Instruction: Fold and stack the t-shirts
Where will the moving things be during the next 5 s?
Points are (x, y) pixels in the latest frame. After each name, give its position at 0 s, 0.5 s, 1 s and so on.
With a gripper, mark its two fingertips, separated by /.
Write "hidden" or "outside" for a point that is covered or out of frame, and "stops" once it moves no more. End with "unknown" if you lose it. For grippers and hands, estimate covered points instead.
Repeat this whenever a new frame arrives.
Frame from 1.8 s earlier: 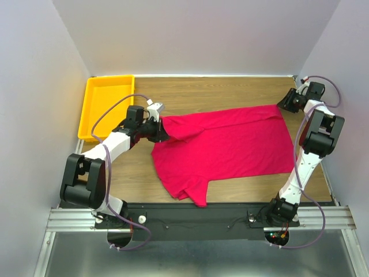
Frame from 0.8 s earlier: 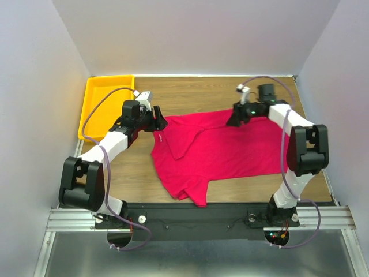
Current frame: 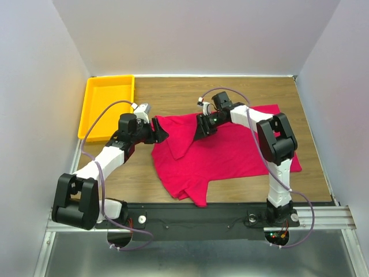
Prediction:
robot's left gripper: (159, 134)/(168, 134) (158, 134)/(167, 134) (158, 134)/(167, 135) (162, 140)/(171, 140) (175, 149)/(185, 150) (176, 146)/(187, 147) (176, 149)/(185, 149) (181, 145)/(189, 146) (185, 143)/(185, 143) (177, 135)/(177, 135) (175, 134)/(175, 134)
robot's right gripper: (194, 140)/(198, 139) (188, 142)/(193, 142) (181, 136)/(186, 136) (177, 131)/(182, 132) (178, 128)/(182, 130) (185, 122)/(189, 125) (200, 116)/(204, 118) (200, 119)/(204, 121) (203, 125)/(207, 125) (196, 131)/(199, 130) (187, 138)/(190, 137)

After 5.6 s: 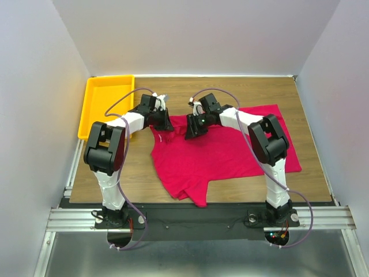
robot's left gripper: (173, 129)/(173, 129) (172, 129)/(172, 129) (172, 129)/(172, 129) (172, 129)/(172, 129) (169, 129)/(173, 129) (164, 127)/(168, 128) (162, 134)/(167, 135) (165, 141)/(170, 141) (168, 147)/(175, 147) (166, 150)/(173, 150) (172, 149)/(172, 149)
robot's right gripper: (185, 139)/(190, 138) (180, 133)/(186, 134) (181, 132)/(183, 133) (184, 135)/(184, 135) (187, 137)/(187, 137) (193, 140)/(193, 140) (197, 143)/(197, 143) (201, 146)/(201, 146) stops

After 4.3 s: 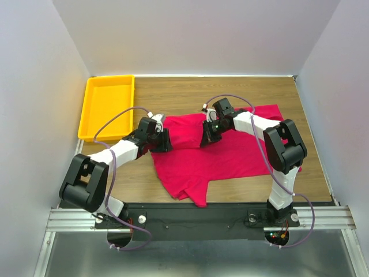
robot's left gripper: (165, 148)/(173, 148) (169, 149)/(173, 149) (174, 150)/(174, 150) (177, 153)/(177, 153) (178, 155)/(178, 155) (174, 152)/(179, 152) (154, 125)/(165, 124) (154, 120)/(162, 118) (157, 120)/(161, 118) (157, 115)/(157, 115) (156, 116)/(156, 116)
robot's right gripper: (201, 146)/(201, 146) (201, 146)/(201, 146) (201, 146)/(201, 146) (203, 145)/(203, 145) (203, 143)/(203, 143) (203, 147)/(211, 147) (218, 124)/(225, 123) (253, 111)/(260, 112) (273, 111)/(280, 114) (278, 116)/(285, 119) (278, 120)/(284, 123)

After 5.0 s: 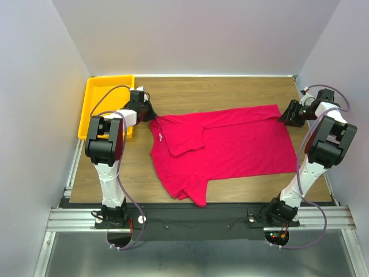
robot's left gripper: (156, 116)/(156, 116) (155, 112)/(157, 111) (154, 101)/(157, 100) (155, 103)/(159, 102) (161, 115)/(165, 114) (161, 117)/(165, 116) (161, 116)/(165, 115) (160, 107)/(164, 106) (132, 100)/(150, 100) (165, 159)/(177, 157) (165, 196)/(177, 191)
robot's right gripper: (278, 120)/(284, 123) (282, 111)/(287, 114) (274, 104)/(280, 106) (273, 108)/(279, 109) (275, 107)/(279, 108) (278, 107)/(278, 107) (281, 102)/(282, 102) (284, 103)/(293, 103) (274, 134)/(286, 124) (269, 170)/(279, 158) (268, 170)/(278, 160)

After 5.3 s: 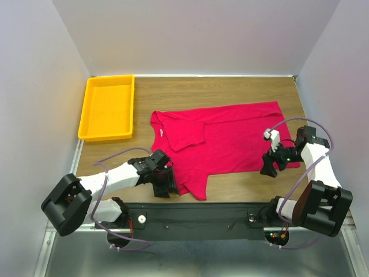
robot's left gripper: (169, 196)/(179, 193) (178, 183)/(180, 182) (172, 171)/(173, 170) (165, 177)/(175, 175) (167, 190)/(175, 187) (174, 182)/(174, 182) (175, 177)/(175, 177) stops
robot's right gripper: (260, 172)/(267, 161) (229, 182)/(226, 168) (217, 182)/(215, 169) (220, 173)/(222, 158) (227, 170)/(231, 156) (230, 167)/(235, 153) (277, 159)/(289, 154) (298, 169)/(308, 167) (294, 167)/(301, 166) (296, 166)/(301, 166) (299, 164)/(299, 164)

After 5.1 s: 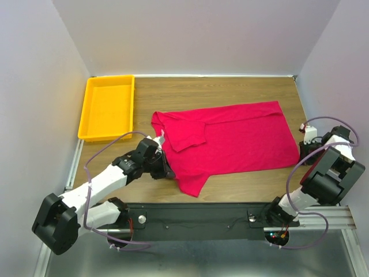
red t-shirt: (223, 143) (223, 139) (221, 134) (221, 133) stops
robot's left gripper: (175, 175)/(175, 175) (171, 160)/(171, 160) (168, 148)/(168, 148) (166, 138)/(166, 138) (165, 135)/(165, 135) (166, 129)/(166, 129) (169, 123)/(169, 123) (170, 121)/(170, 121) stops
robot's right gripper: (299, 163)/(299, 163) (303, 147)/(303, 147) (299, 140)/(299, 140) (295, 139)/(295, 139) (293, 132)/(293, 132) (291, 132)/(291, 132) (292, 133)/(292, 133) (293, 132)/(293, 132) (293, 133)/(293, 133) stops

